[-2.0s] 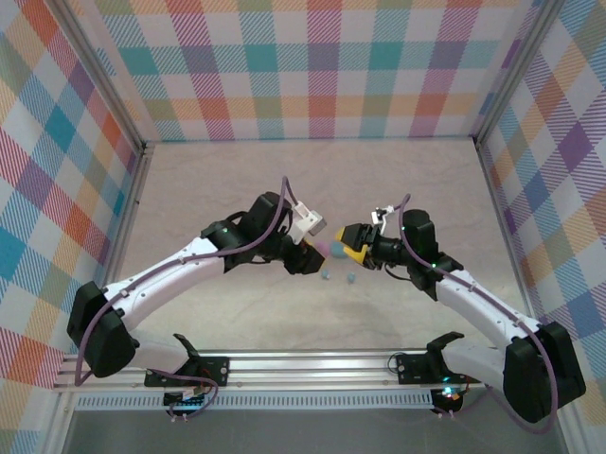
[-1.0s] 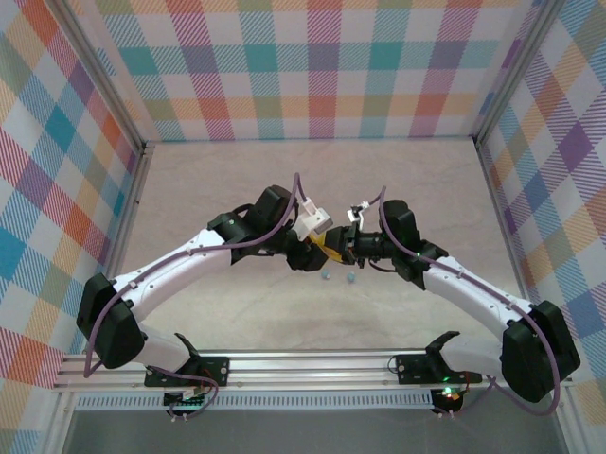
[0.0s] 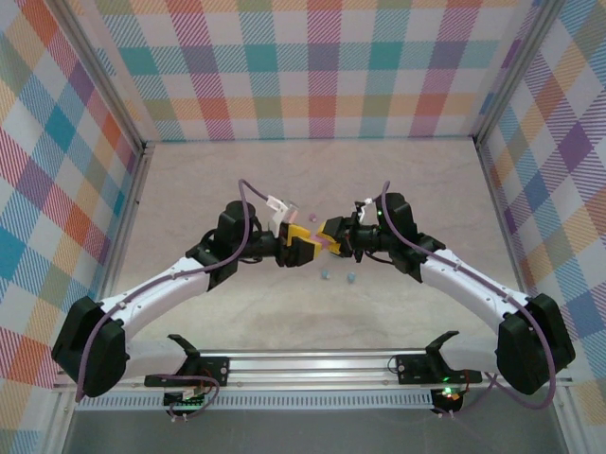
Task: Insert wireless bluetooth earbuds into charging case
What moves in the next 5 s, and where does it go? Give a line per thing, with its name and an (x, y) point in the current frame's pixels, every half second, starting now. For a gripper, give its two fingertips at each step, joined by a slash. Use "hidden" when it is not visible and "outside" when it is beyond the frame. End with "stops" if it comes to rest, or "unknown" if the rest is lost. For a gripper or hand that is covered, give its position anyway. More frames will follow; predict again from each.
purple charging case: (319, 240) (321, 242) (322, 238) (322, 230) (325, 228) (327, 225) (325, 226) (325, 226) (324, 228) (326, 230) (327, 233)
robot's left gripper: (311, 234)/(321, 246) (313, 239)/(318, 244) (314, 234)/(318, 237) (317, 227)/(320, 228) (319, 225)/(321, 226) (317, 224)/(320, 224) (316, 224)/(319, 225) (316, 227)/(319, 229) stops
robot's right gripper: (318, 229)/(321, 236) (318, 231)/(321, 237) (317, 222)/(323, 236) (323, 221)/(327, 227) (327, 226)/(332, 231) (330, 235)/(336, 240) (339, 246)/(349, 252) (328, 230)/(337, 234) (325, 227)/(334, 231) (328, 236)/(336, 241) (328, 230)/(331, 232)

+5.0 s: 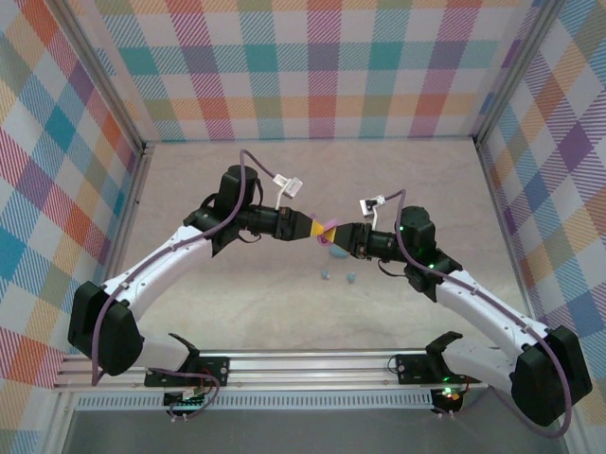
purple charging case: (327, 233) (329, 227) (328, 216) (323, 213) (323, 210) (323, 208) (318, 208) (313, 209) stops
robot's left gripper: (320, 230)/(322, 231) (315, 223)/(324, 225) (306, 232)/(312, 228) (313, 221)/(317, 217) (315, 226)/(319, 221) (296, 220)/(308, 241) (304, 220)/(315, 246) (305, 210)/(317, 233) (308, 205)/(318, 223) (309, 207)/(318, 223) (311, 218)/(316, 228)
robot's right gripper: (328, 230)/(331, 232) (331, 224)/(333, 226) (330, 214)/(331, 217) (325, 211)/(325, 214) (325, 210)/(325, 213) (325, 206)/(325, 210) (320, 206)/(320, 210) (315, 207)/(315, 210) (313, 207)/(314, 211) (314, 207)/(314, 211) (315, 210)/(318, 220)

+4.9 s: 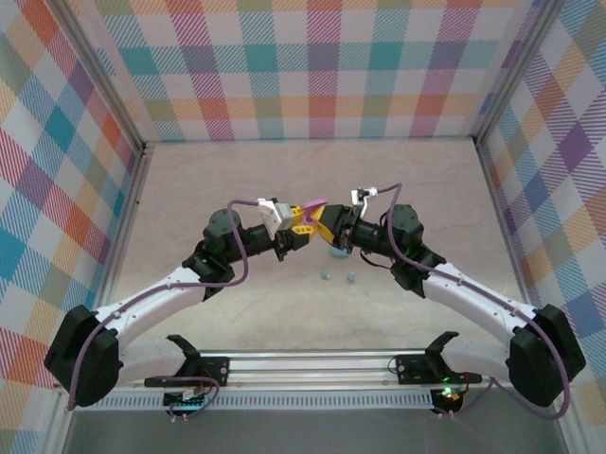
purple charging case: (313, 212) (312, 220) (307, 223) (294, 224) (286, 226) (284, 230) (284, 232) (284, 233) stops
robot's left gripper: (312, 215)/(317, 225) (309, 225)/(313, 236) (304, 226)/(308, 236) (290, 230)/(295, 239) (280, 231)/(285, 239) (280, 236)/(285, 244) (279, 238)/(284, 246) (279, 238)/(284, 246) (279, 240)/(284, 248) (282, 240)/(286, 248) (286, 238)/(289, 247)
robot's right gripper: (314, 209)/(316, 217) (316, 209)/(322, 220) (315, 207)/(324, 218) (325, 197)/(338, 207) (312, 199)/(321, 200) (303, 209)/(310, 208) (306, 212)/(313, 211) (309, 215)/(317, 214) (311, 215)/(315, 214) (321, 203)/(324, 203) (305, 225)/(306, 224)

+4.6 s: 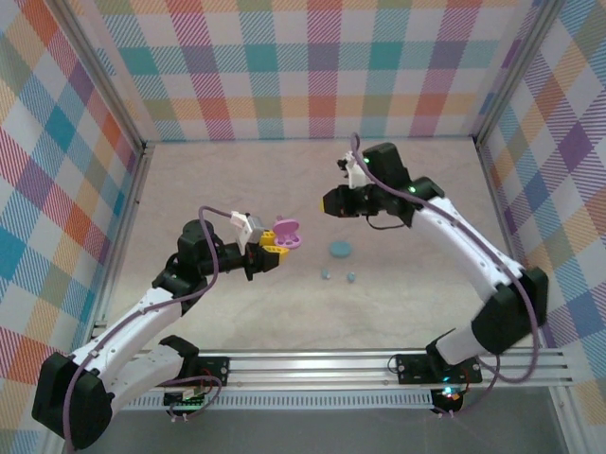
purple earbud: (321, 207) (308, 222) (294, 238) (289, 245) (290, 245) (289, 244) (288, 243) stops
robot's right gripper: (323, 204)/(326, 204) (299, 230)/(300, 228) (293, 235)/(295, 233) (295, 240)/(296, 238) (294, 240)/(296, 238) (293, 239)/(296, 235) (293, 238)/(296, 232) (292, 237)/(297, 230) stops

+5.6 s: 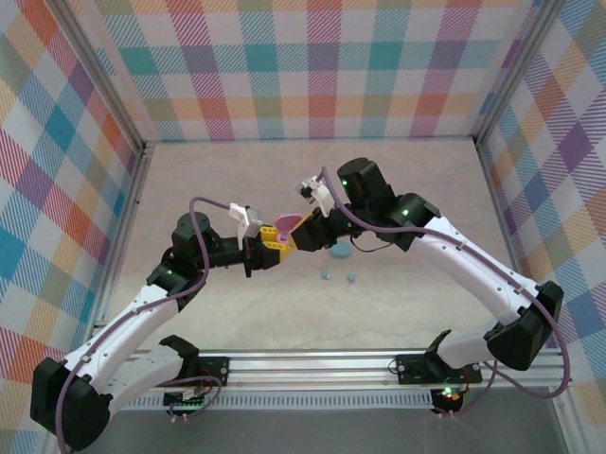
purple charging case: (290, 232) (289, 231) (289, 231) (289, 230) (289, 231) (291, 239) (283, 247) (275, 252) (280, 246) (282, 242) (280, 241)
robot's left gripper: (288, 238)/(291, 247) (288, 237)/(291, 246) (288, 237)/(291, 246) (288, 237)/(290, 246) (288, 237)/(290, 246) (288, 242)/(291, 251) (275, 253)/(279, 262) (268, 254)/(273, 262) (272, 248)/(277, 256) (277, 243)/(282, 250) (279, 246)/(283, 254)
robot's right gripper: (290, 233)/(297, 225) (289, 231)/(296, 223) (289, 231)/(297, 223) (289, 229)/(297, 220) (290, 225)/(299, 216) (308, 208)/(318, 199) (322, 198)/(335, 194) (308, 202)/(319, 199) (301, 235)/(310, 228) (290, 244)/(298, 232) (285, 228)/(295, 216)

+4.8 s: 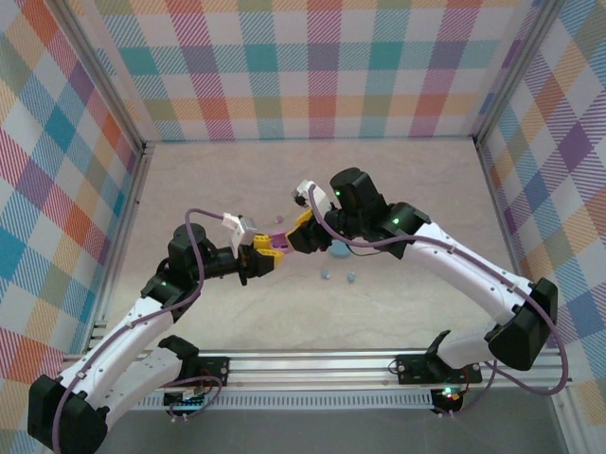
robot's right gripper: (288, 232)/(298, 220) (283, 228)/(294, 216) (283, 222)/(294, 211) (301, 188)/(314, 186) (279, 199)/(291, 198) (279, 210)/(289, 209) (278, 211)/(288, 210) (275, 215)/(286, 213) (279, 218)/(285, 216) (284, 224)/(287, 223) (300, 201)/(302, 201)

